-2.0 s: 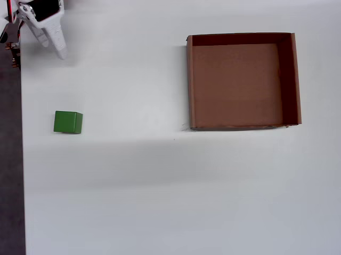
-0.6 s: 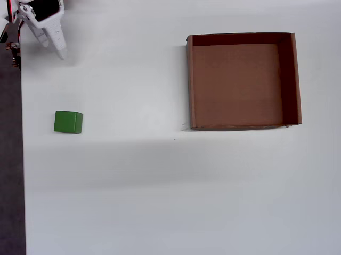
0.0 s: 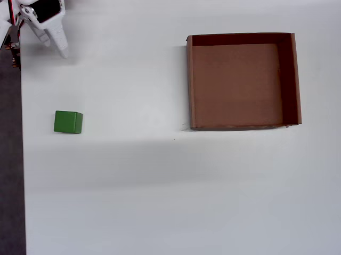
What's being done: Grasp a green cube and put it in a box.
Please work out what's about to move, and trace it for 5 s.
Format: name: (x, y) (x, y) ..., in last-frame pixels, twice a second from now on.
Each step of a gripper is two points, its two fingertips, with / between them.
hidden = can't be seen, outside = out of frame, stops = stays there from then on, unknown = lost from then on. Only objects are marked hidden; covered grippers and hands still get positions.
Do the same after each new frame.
gripper: (46, 48)/(51, 55) (42, 69)/(50, 74) (44, 88)/(53, 93) (49, 102)/(58, 107) (42, 114)/(52, 119) (42, 121)/(51, 125) (40, 123)/(55, 131) (42, 126)/(59, 135) (50, 132)/(67, 140) (56, 132)/(73, 139) (56, 134)/(66, 138)

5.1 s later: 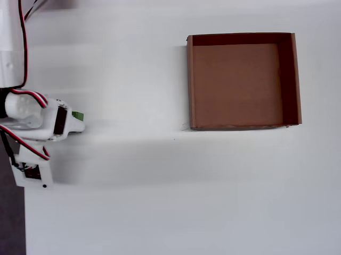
green cube: (69, 122) (70, 123) (76, 113) (118, 68) (164, 42) (191, 44) (207, 51) (217, 55) hidden hidden hidden
gripper: (57, 133)/(65, 137) (58, 133)/(65, 135) (66, 120)/(73, 122) (109, 84)/(116, 84) (161, 46)/(169, 45) (192, 50)/(199, 47) (206, 60)/(214, 57) (208, 66)/(215, 64) (205, 69)/(212, 67) (207, 69)/(216, 66) (200, 73)/(211, 70)

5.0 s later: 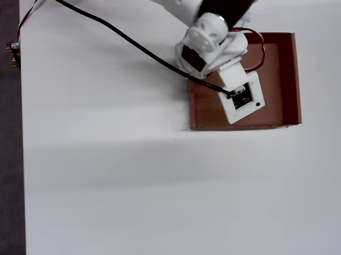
gripper: (200, 73)/(211, 70) (112, 79)/(124, 81) (58, 64)/(67, 70) (50, 45)/(57, 52) (47, 43)/(54, 49) stops

